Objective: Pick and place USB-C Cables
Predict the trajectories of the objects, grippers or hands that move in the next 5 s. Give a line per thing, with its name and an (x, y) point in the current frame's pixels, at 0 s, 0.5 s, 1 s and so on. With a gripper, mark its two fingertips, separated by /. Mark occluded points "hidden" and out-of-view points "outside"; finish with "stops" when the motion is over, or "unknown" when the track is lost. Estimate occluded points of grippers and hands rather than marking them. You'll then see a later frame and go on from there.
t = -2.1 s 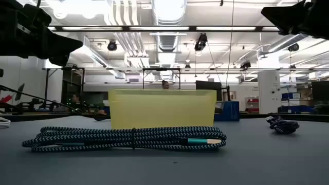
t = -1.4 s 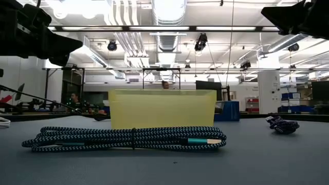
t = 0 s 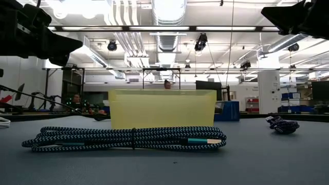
robot's left gripper: (82, 50)/(82, 50) (82, 50)/(82, 50) (82, 50)/(82, 50) (83, 38)/(83, 38) (81, 17)/(81, 17) (78, 6)/(78, 6) (96, 28)/(96, 28) (108, 63)/(108, 63) (25, 98)/(25, 98) outside outside
robot's right gripper: (262, 18)/(261, 19) (262, 18)/(261, 19) (262, 18)/(261, 19) (262, 17)/(261, 20) (262, 17)/(261, 20) (262, 17)/(261, 20) (264, 12)/(262, 15) stops

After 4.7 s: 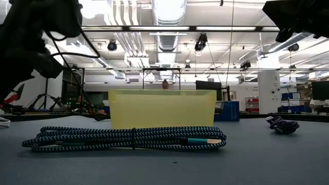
white bundled cable: (2, 122) (2, 122) (3, 121) (10, 111) (50, 63) (113, 12) (172, 36) (172, 71) (170, 90) (168, 95) hidden
robot's left gripper: outside outside outside outside (57, 58)/(57, 58) outside (179, 33)/(179, 32) (176, 80)/(176, 79) (166, 94)/(167, 94) (166, 97)/(167, 97) (159, 106)/(160, 106)
robot's right gripper: (264, 13)/(262, 15) (263, 15)/(262, 17) (263, 16)/(261, 18) (263, 16)/(261, 18) (263, 16)/(261, 18) (263, 16)/(261, 18) (263, 15)/(262, 17) (263, 15)/(261, 17) (262, 16)/(261, 19) (261, 19)/(260, 21) (261, 20)/(259, 22)

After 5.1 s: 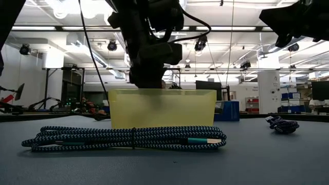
robot's left gripper: (160, 107)/(160, 107) (159, 112)/(160, 112) (161, 111)/(163, 111) (161, 111)/(163, 111) (161, 111)/(163, 111) (161, 111)/(163, 111) (160, 112)/(163, 111) (162, 109)/(167, 107) (166, 84)/(171, 79) (166, 61)/(169, 56) (156, 50)/(158, 48)

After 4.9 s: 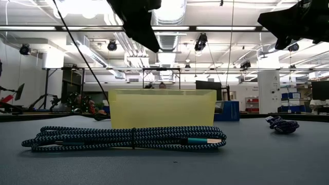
black bundled cable: (105, 117) (105, 117) (105, 117) (105, 117) (105, 117) (106, 116) (114, 99) (132, 61) (150, 25) (160, 13) (165, 13)
robot's left gripper: (157, 51)/(158, 49) (140, 72)/(143, 71) (108, 103)/(113, 104) (109, 107)/(113, 108) (109, 111)/(116, 112) (102, 118)/(107, 119) (106, 117)/(106, 117) (130, 75)/(130, 75) (150, 28)/(150, 28) (164, 18)/(164, 17) (168, 17)/(168, 16)
robot's right gripper: (259, 25)/(257, 27) (258, 26)/(257, 28) (258, 26)/(257, 28) (258, 26)/(257, 28) (258, 26)/(257, 28) (258, 26)/(257, 28) (257, 30)/(256, 32) (258, 30)/(257, 33) (254, 25)/(253, 28) (244, 21)/(243, 24) (224, 22)/(223, 25)

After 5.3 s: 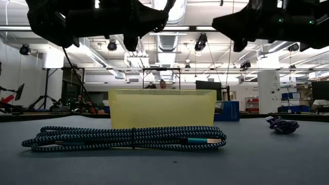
black bundled cable: (164, 12) (164, 8) (162, 3) (162, 3) (162, 5) (162, 8) (162, 9) (166, 12) (179, 20) (193, 36) (191, 50)
robot's left gripper: (168, 17)/(168, 16) (168, 12)/(168, 11) (167, 2)/(167, 1) (167, 3)/(167, 2) (167, 10)/(167, 9) (167, 10)/(167, 8) (167, 13)/(166, 8) (164, 27)/(162, 15) (146, 27)/(141, 17) (134, 9)/outside (133, 8)/outside
robot's right gripper: (211, 21)/(210, 23) (195, 11)/(194, 13) (179, 1)/(178, 6) outside/(166, 7) outside/(164, 1) outside outside outside (168, 12)/(168, 13) (187, 36)/(187, 38) (184, 63)/(184, 64)

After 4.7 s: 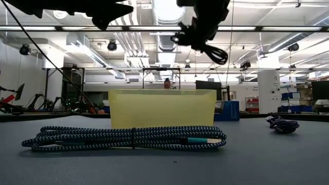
black bundled cable: (198, 44) (186, 54) (174, 65) (171, 66) (165, 69) (160, 77) (157, 77) (159, 86) (160, 92) (160, 95) (162, 97)
robot's left gripper: (133, 8)/outside (133, 8)/outside (132, 9)/outside (132, 11)/outside (130, 8)/outside (115, 3)/outside stops
robot's right gripper: (188, 48)/(187, 50) (179, 69)/(179, 69) (166, 74)/(166, 75) (163, 75)/(163, 76) (157, 80)/(157, 81) (150, 86)/(150, 86) (147, 85)/(147, 85) (150, 94)/(150, 94) (150, 101)/(150, 102) stops

